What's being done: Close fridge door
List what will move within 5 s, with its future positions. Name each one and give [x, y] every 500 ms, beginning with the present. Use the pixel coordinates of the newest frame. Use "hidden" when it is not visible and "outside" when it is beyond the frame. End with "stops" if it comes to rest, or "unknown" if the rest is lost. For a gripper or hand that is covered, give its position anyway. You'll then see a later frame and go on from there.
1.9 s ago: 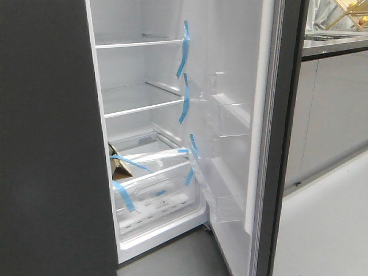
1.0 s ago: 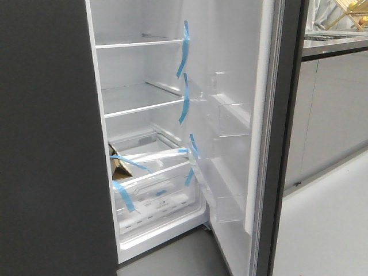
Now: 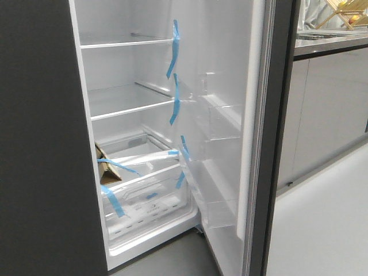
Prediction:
dark gray fridge door: [235, 131] [233, 132] [231, 133] [233, 135] [235, 136] [236, 136] [243, 137] [253, 138] [265, 138] [266, 138] [268, 138]

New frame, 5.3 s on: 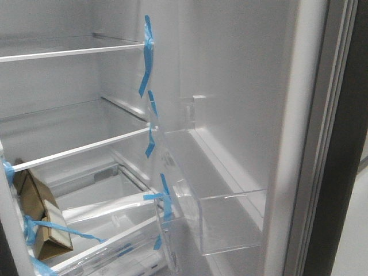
dark gray fridge door: [269, 138] [269, 138] [269, 138] [269, 138] [269, 138] [269, 138] [269, 138] [267, 138] [254, 138] [200, 138] [151, 138]

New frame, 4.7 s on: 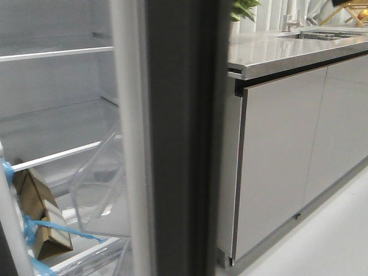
dark gray fridge door: [170, 138] [138, 138] [131, 138] [123, 138] [115, 138] [109, 138] [106, 138] [103, 138] stops

